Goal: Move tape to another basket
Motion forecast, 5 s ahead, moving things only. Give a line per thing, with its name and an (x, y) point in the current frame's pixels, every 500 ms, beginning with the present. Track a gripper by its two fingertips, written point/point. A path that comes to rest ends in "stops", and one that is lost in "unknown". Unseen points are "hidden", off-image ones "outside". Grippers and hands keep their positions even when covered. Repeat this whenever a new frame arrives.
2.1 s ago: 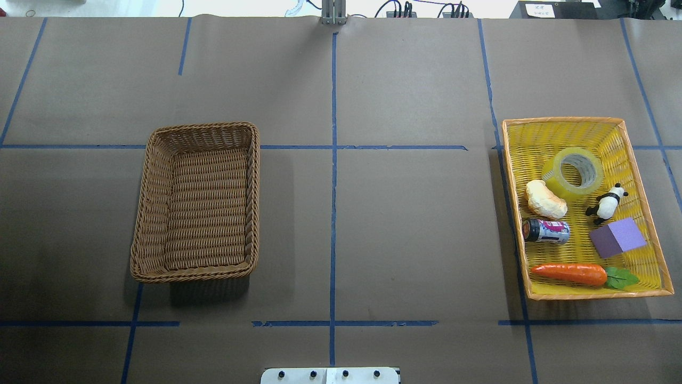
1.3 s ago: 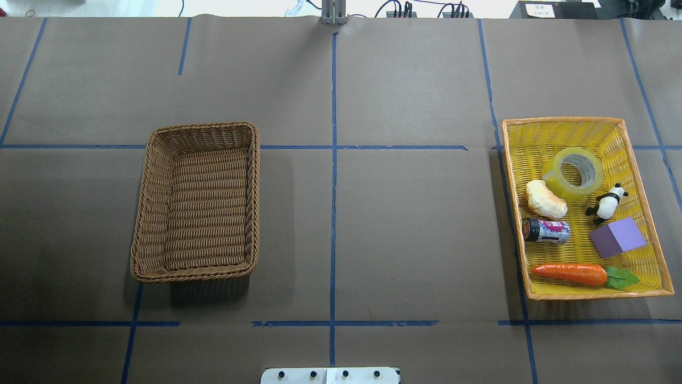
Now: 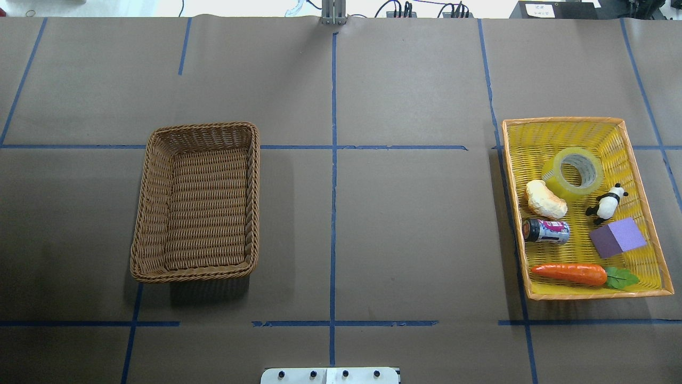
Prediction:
yellow tape roll: (573, 174) (573, 174) (573, 174) (573, 174) (573, 174) (572, 174) (570, 173) (567, 173) (566, 163) (547, 140) (495, 112)
pale toy croissant: (546, 199) (546, 199) (546, 199) (546, 199) (546, 199) (545, 200) (543, 200) (541, 201) (540, 199) (537, 182) (537, 181)
robot's right gripper: outside outside (618, 118)/(658, 119) (577, 140)/(615, 139) (573, 154)/(610, 152) (570, 169)/(606, 166) (569, 172)/(604, 170) (577, 173)/(592, 172) (580, 164)/(588, 164) (561, 141)/(569, 142) (508, 118)/(516, 120)

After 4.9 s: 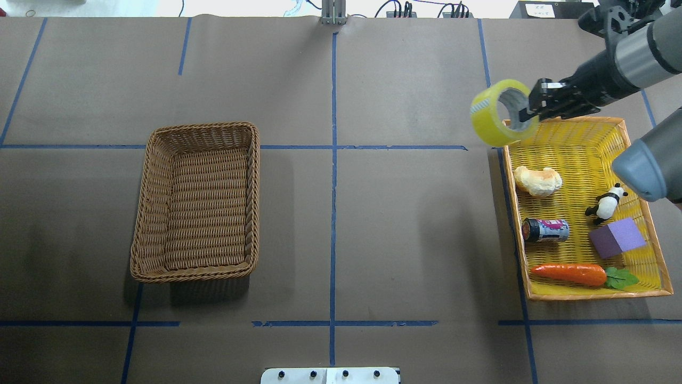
yellow tape roll: (504, 113) (449, 112) (412, 121) (389, 142) (359, 165) (336, 187) (314, 221) (306, 240) (303, 247) stops
robot's left gripper: outside outside/(6, 91) (59, 112)/(86, 95) (105, 134)/(119, 103) (142, 153)/(148, 110) (189, 168)/(185, 123) (226, 188)/(224, 143) (264, 219)/(265, 175) (285, 232)/(287, 188) (298, 243)/(300, 199) (304, 239)/(307, 207)
robot's right gripper: (517, 119)/(525, 121) (460, 121)/(467, 125) (422, 132)/(427, 138) (396, 153)/(400, 160) (368, 179)/(371, 185) (345, 198)/(348, 204) (325, 234)/(329, 239) (319, 252)/(323, 257) (316, 258)/(320, 263) stops

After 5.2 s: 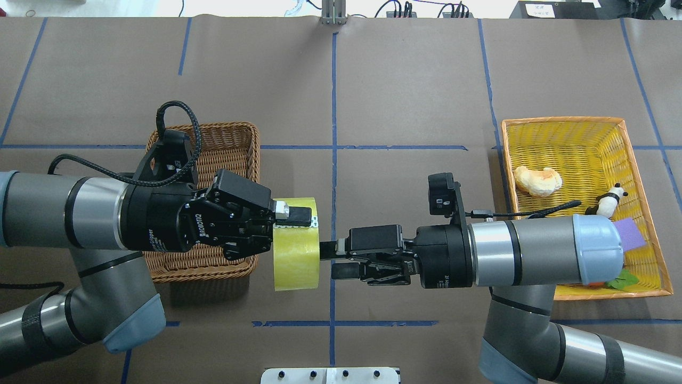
yellow tape roll: (296, 243) (273, 218) (250, 194) (233, 190) (217, 186) (202, 186) (194, 196) (197, 204) (206, 209) stops
robot's left gripper: (310, 231)/(311, 219) (303, 224)/(304, 214) (266, 183)/(268, 174) (244, 170)/(250, 163) (227, 169)/(234, 163) (224, 181)/(232, 178) (215, 194)/(224, 193) (211, 207)/(221, 207) (194, 196)/(220, 197) (135, 158)/(180, 165) (49, 116)/(96, 127)
robot's right gripper: (316, 253)/(329, 270) (319, 248)/(335, 270) (337, 211)/(354, 235) (380, 142)/(404, 164) (448, 100)/(481, 112) (513, 95)/(553, 93) (583, 92)/(625, 82) (643, 93)/outside outside outside outside

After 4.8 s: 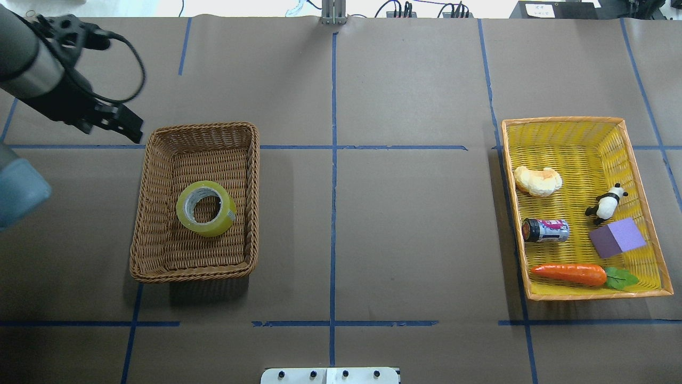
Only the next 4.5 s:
robot's left gripper: (91, 130)/(137, 139) outside/(36, 113) outside outside outside outside outside stops

